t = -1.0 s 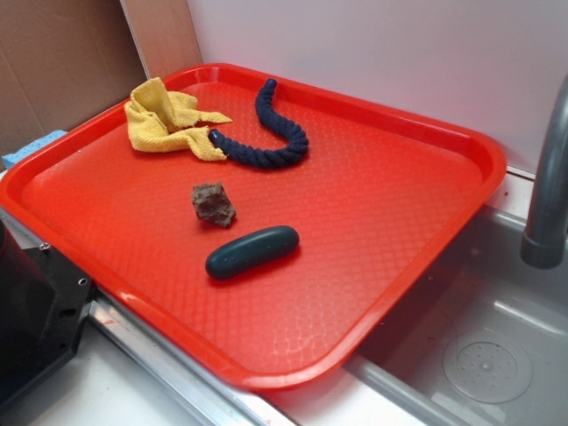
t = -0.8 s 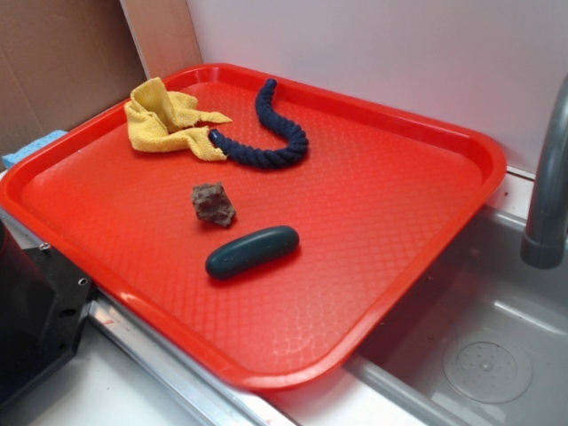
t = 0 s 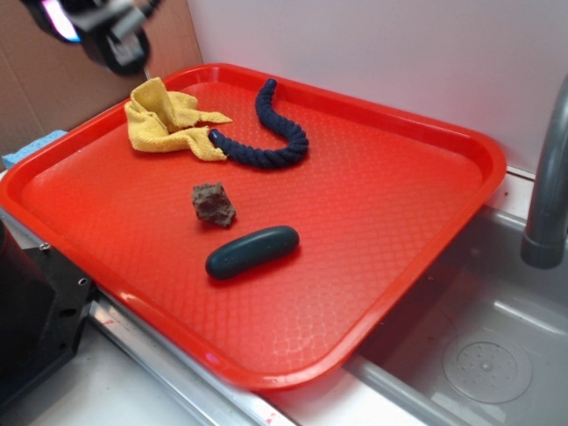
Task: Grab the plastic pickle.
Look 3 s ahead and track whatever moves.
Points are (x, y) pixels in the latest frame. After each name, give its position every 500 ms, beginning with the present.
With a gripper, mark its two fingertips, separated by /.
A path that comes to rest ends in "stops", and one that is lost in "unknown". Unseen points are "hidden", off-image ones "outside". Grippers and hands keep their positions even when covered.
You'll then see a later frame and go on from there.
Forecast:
dark green plastic pickle: (253, 252) (253, 252) (253, 252) (253, 253) (254, 253) (212, 152) (161, 51)
robot's right gripper: (90, 42)/(133, 65) (181, 146)/(222, 176) (234, 211)/(276, 252) (248, 246)/(287, 289) (251, 249)/(279, 280) (207, 163)/(242, 184) (154, 63)/(196, 68)

